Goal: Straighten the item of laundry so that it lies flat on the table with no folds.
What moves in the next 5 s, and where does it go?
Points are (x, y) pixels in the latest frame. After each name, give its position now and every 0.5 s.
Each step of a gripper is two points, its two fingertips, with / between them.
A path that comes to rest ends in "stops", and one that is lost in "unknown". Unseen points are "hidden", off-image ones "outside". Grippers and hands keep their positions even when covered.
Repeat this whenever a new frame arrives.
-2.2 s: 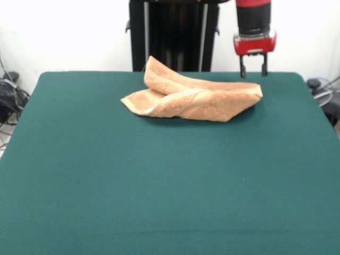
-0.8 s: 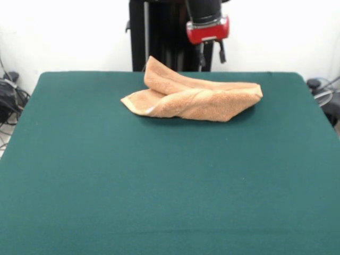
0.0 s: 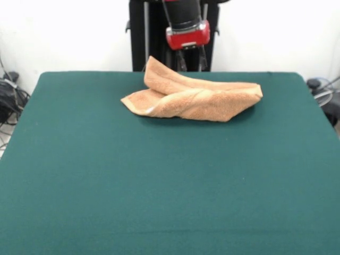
gripper: (202, 70)/(187, 72) (197, 72)/(182, 75) (194, 71)/(179, 74) (193, 76)/(177, 80) (186, 84)/(169, 88) (183, 87)/(166, 90) (179, 82)/(162, 84) (181, 82)/(165, 83) (178, 86)/(162, 87) (176, 91)/(161, 92) (178, 92)/(163, 93)

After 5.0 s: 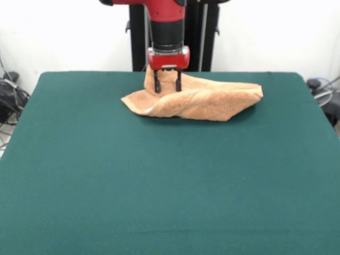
orange towel: (192, 96) (193, 96) (197, 97) (200, 98) (202, 97) stops
gripper: (178, 92)/(163, 93) (179, 91)/(164, 92) (185, 89)/(170, 89) (193, 84)/(179, 84) (203, 76)/(189, 76) (207, 72)/(193, 73) (209, 72)/(195, 73) stops

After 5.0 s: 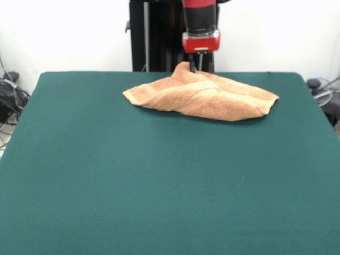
gripper: (211, 73)/(197, 74) (211, 73)/(197, 73) (212, 71)/(198, 72) (219, 73)/(204, 74) (221, 73)/(206, 73) (224, 73)/(209, 73) (227, 77)/(212, 77) (226, 84)/(211, 84) (225, 90)/(210, 90) (223, 94)/(208, 94) (223, 97)/(208, 98)

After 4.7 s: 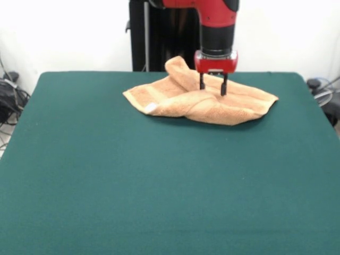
orange towel: (200, 97) (200, 97) (200, 97) (200, 98) (201, 99) (202, 102) stops
gripper: (222, 96)/(207, 96) (225, 98)/(209, 98) (225, 99)/(210, 99) (230, 100)/(214, 100) (236, 105)/(220, 106) (244, 117)/(227, 118) (246, 123)/(228, 124) (232, 122)/(215, 122) (225, 124)/(209, 124) (225, 124)/(209, 125) (219, 120)/(203, 121)

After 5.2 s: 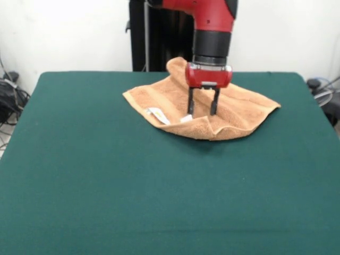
orange towel: (201, 105) (201, 105) (201, 106) (200, 108) (200, 109) (199, 109) (199, 109) (199, 110) stops
gripper: (211, 115)/(195, 115) (202, 116)/(185, 116) (203, 134)/(185, 133) (205, 146)/(187, 146) (207, 155)/(192, 156) (199, 156)/(199, 156) (198, 156)/(198, 156) (199, 157)/(199, 157) (199, 157)/(199, 157) (199, 157)/(199, 157) (198, 160)/(198, 160)

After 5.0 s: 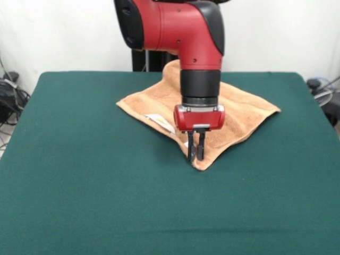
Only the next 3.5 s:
orange towel: (198, 113) (196, 129) (196, 150) (197, 169) stops
gripper: (198, 160)/(198, 160) (198, 179)/(198, 179) (198, 225)/(198, 225) (210, 251)/(186, 253) (208, 254)/outside outside outside (239, 240)/(210, 242)

